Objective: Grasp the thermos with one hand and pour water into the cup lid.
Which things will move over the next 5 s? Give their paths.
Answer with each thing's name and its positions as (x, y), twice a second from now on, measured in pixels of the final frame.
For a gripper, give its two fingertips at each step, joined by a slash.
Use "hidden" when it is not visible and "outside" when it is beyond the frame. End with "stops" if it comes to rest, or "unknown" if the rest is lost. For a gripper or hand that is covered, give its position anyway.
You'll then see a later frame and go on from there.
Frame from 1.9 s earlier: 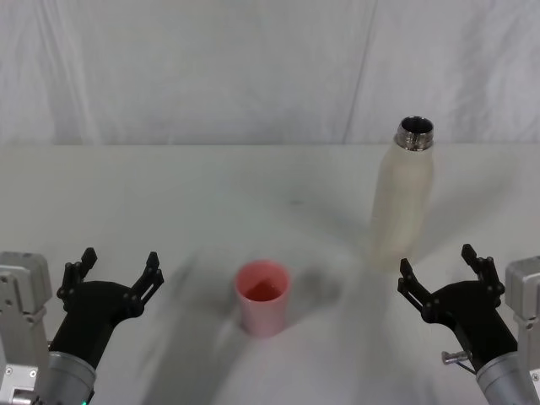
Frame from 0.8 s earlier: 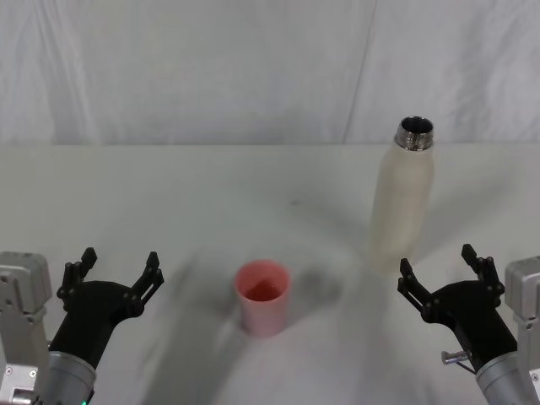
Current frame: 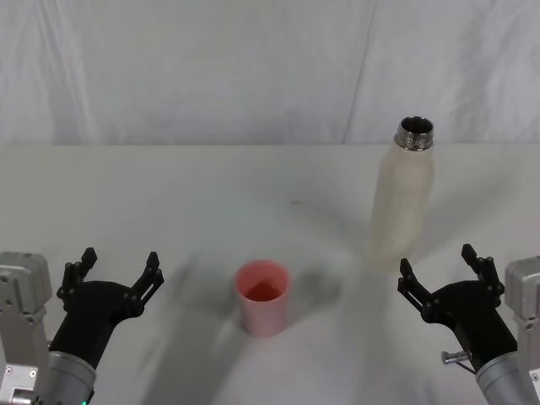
robot's right gripper: (404, 257)/(463, 246) (404, 257)/(463, 246) (404, 257)/(463, 246) (407, 256)/(464, 246) (407, 241)/(461, 233) (396, 231)/(447, 219) (389, 231)/(439, 218) (382, 229)/(431, 216) (378, 224)/(425, 212) (374, 218)/(421, 207) (371, 216)/(418, 206)

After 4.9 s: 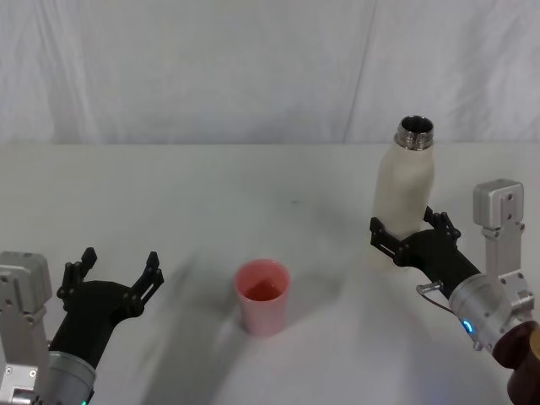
cream thermos bottle: (402, 195) (403, 195) (404, 195) (405, 196) (407, 190) (410, 178) (405, 174) (380, 178) (358, 197) (356, 206) (355, 215)
robot's right gripper: (372, 217)/(419, 206) (371, 213)/(417, 203) (372, 213)/(416, 204) (372, 213)/(416, 204) (374, 210)/(419, 199) (378, 201)/(424, 184) (381, 199)/(427, 171) (364, 203)/(407, 167) (349, 219)/(386, 177) (350, 228)/(381, 185) (353, 227)/(379, 184)

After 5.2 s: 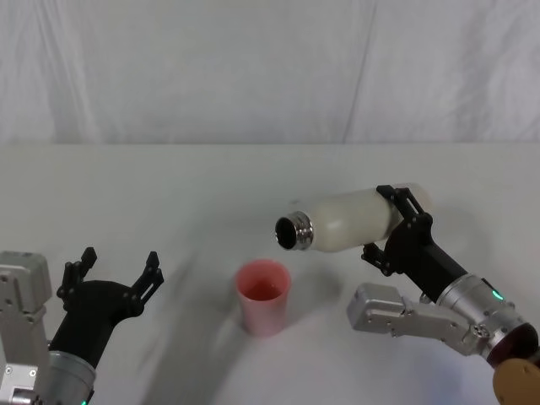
cream thermos bottle: (354, 219) (353, 220) (351, 220) (350, 216) (343, 217) (341, 216) stops
robot's right gripper: (355, 230)/(378, 187) (358, 233)/(375, 190) (357, 227)/(373, 184) (356, 224)/(370, 181) (349, 225)/(360, 182) (348, 222)/(359, 180) stops

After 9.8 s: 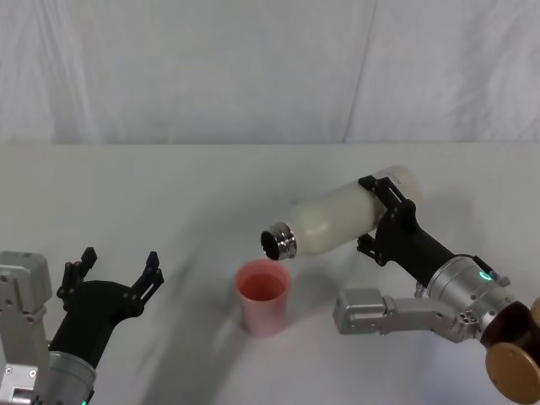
cream thermos bottle: (342, 214) (348, 202) (352, 191) (364, 178) (385, 161) (405, 154) (413, 158) (416, 166) (419, 173) (416, 179) (409, 184)
robot's right gripper: (347, 223)/(361, 179) (348, 215)/(373, 169) (352, 209)/(385, 163) (352, 203)/(390, 160) (364, 186)/(409, 151) (375, 182)/(420, 156) (383, 185)/(427, 167) (385, 195)/(429, 178) (391, 195)/(434, 181) (380, 207)/(422, 191) (378, 206)/(420, 192)

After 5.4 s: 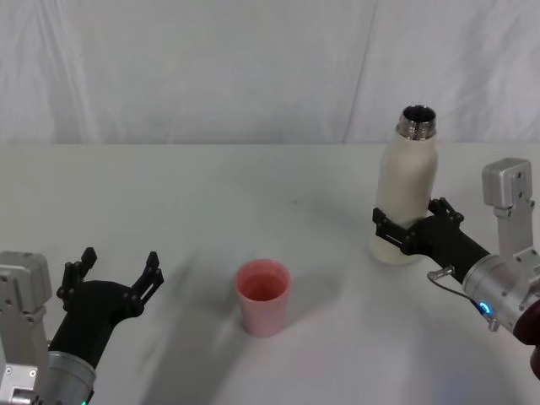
cream thermos bottle: (405, 186) (402, 190) (402, 190) (402, 191) (403, 193) (403, 194) (400, 197) stops
robot's right gripper: (375, 208)/(416, 194) (372, 211)/(413, 197) (371, 211)/(413, 197) (372, 212)/(413, 198) (371, 212)/(414, 197) (370, 212)/(414, 196) (372, 222)/(415, 204) (386, 237)/(431, 220) (388, 231)/(438, 214) (364, 239)/(414, 218) (359, 241)/(409, 218)

